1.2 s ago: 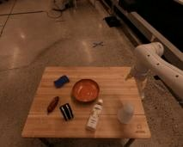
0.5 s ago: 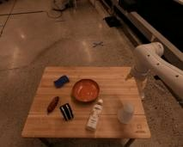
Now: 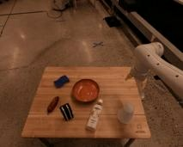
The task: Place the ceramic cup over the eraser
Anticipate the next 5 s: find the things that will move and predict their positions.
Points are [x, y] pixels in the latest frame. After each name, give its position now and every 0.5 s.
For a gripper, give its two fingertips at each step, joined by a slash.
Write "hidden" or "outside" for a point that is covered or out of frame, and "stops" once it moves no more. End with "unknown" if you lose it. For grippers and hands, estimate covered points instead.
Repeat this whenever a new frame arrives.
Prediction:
white ceramic cup: [126, 113] [126, 113] [126, 113] [126, 113] [126, 113] [126, 113] [126, 113] [126, 113] [126, 113] [125, 111] [122, 111]
robot's right gripper: [139, 88]/[123, 79] [139, 88]/[123, 79] [140, 89]/[124, 79] [142, 97]/[125, 88] [141, 107]/[123, 99] [135, 114]/[117, 105] [134, 112]/[116, 104] [132, 113]/[119, 106] [126, 110]/[124, 109] [125, 105]/[123, 104] [122, 107]/[120, 107]

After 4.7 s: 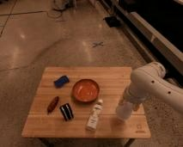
white ceramic cup: [124, 110] [121, 112] [119, 111] [106, 108] [89, 103] [79, 102] [69, 104] [65, 107] [62, 111] [64, 112] [66, 112]
robot's right gripper: [124, 105]/[123, 105] [122, 107]/[120, 107] [121, 107]/[120, 107] [102, 101]/[100, 101] [88, 98]/[86, 98] [76, 97]/[74, 97] [65, 99]/[64, 100] [58, 103]/[57, 103] [58, 107]/[56, 107] [64, 107]/[54, 112] [73, 104]/[52, 113]

